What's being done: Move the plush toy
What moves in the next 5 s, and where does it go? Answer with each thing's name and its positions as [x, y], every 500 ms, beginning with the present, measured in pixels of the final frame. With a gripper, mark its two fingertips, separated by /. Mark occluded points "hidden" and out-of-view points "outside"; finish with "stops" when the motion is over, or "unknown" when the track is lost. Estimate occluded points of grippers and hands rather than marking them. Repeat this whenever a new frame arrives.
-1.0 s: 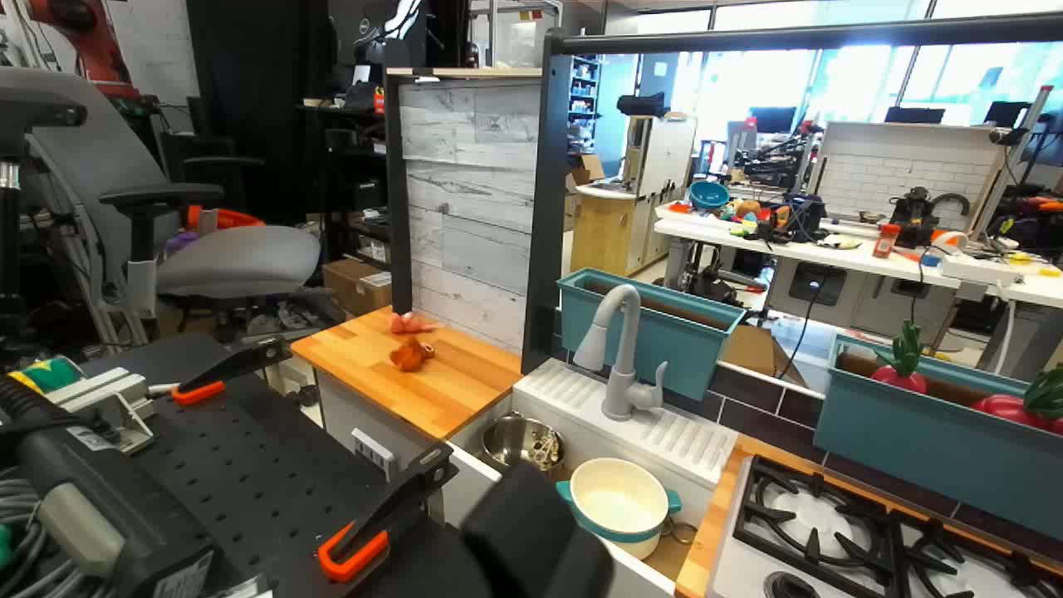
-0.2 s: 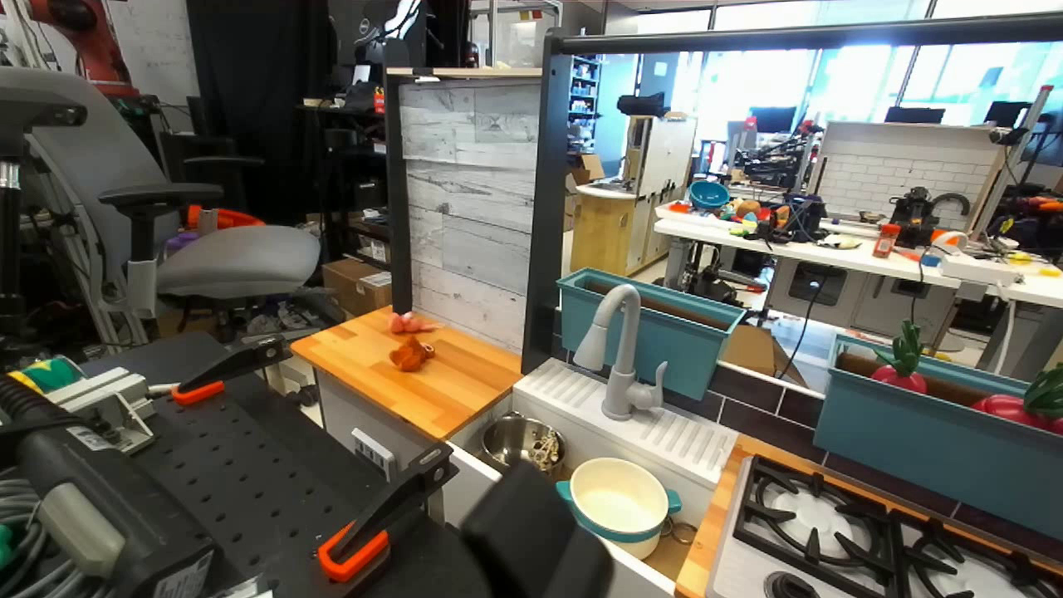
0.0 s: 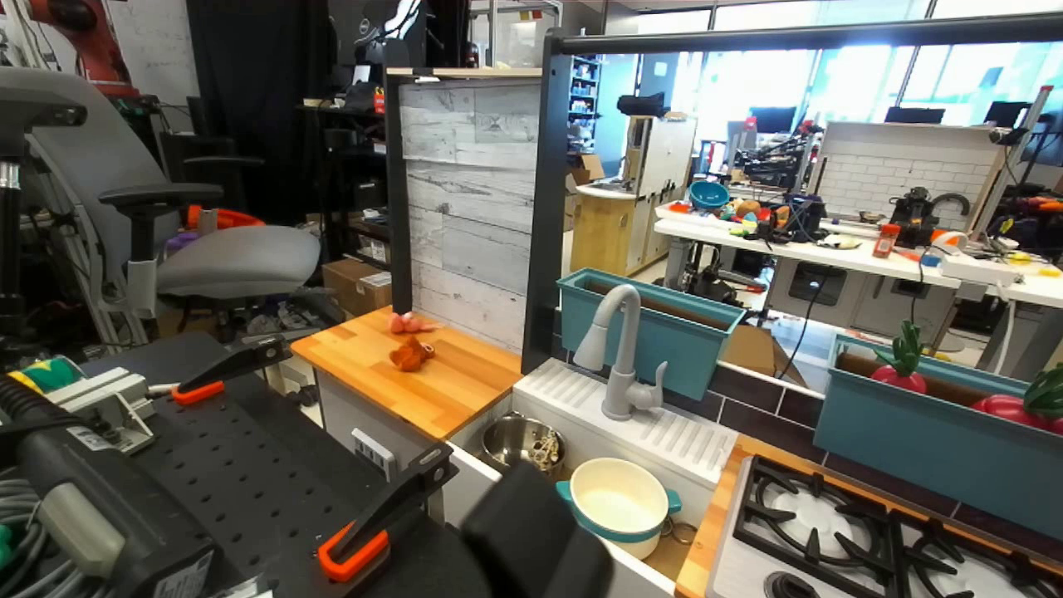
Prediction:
gripper: outside [373, 62]/[314, 72] [389, 151]/[330, 151] [388, 216]/[331, 210] [412, 266]/[358, 256] [430, 304]/[380, 295] [426, 328]/[379, 319] [431, 351]/[385, 341] [432, 360]/[389, 352] [423, 371]/[406, 368] [421, 355]/[415, 355]

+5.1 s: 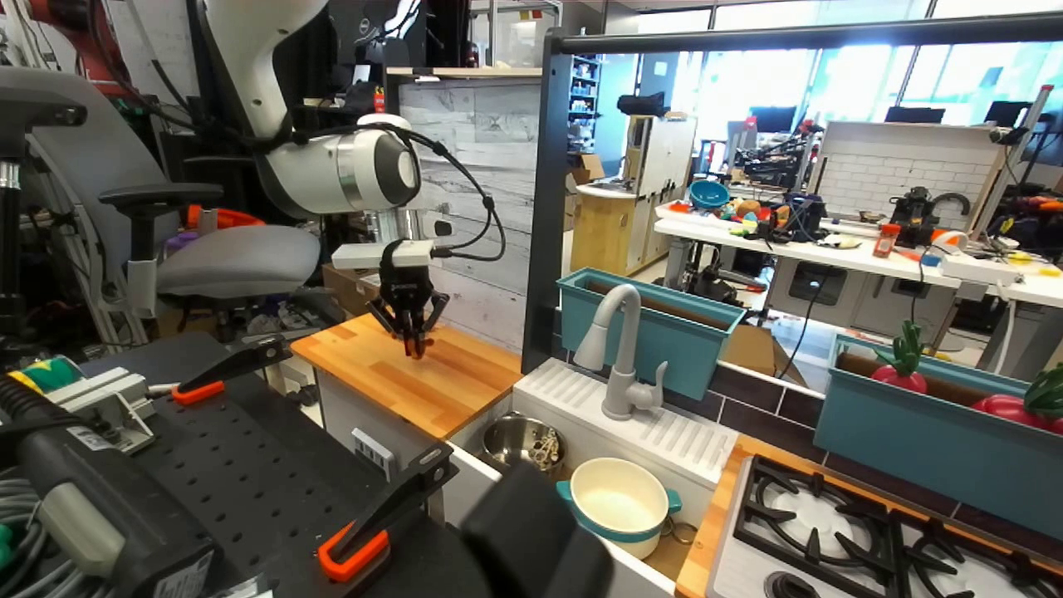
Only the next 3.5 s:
brown plush chicken drumstick: [415, 342] [407, 355] [428, 373] [445, 388] [451, 395] stops
gripper: [421, 353]/[414, 354] [412, 365]/[405, 366] [435, 381]/[427, 381] [454, 407]/[447, 407] [460, 410]/[453, 410] [467, 415]/[447, 417] [475, 382]/[428, 385] [458, 340]/[406, 338]

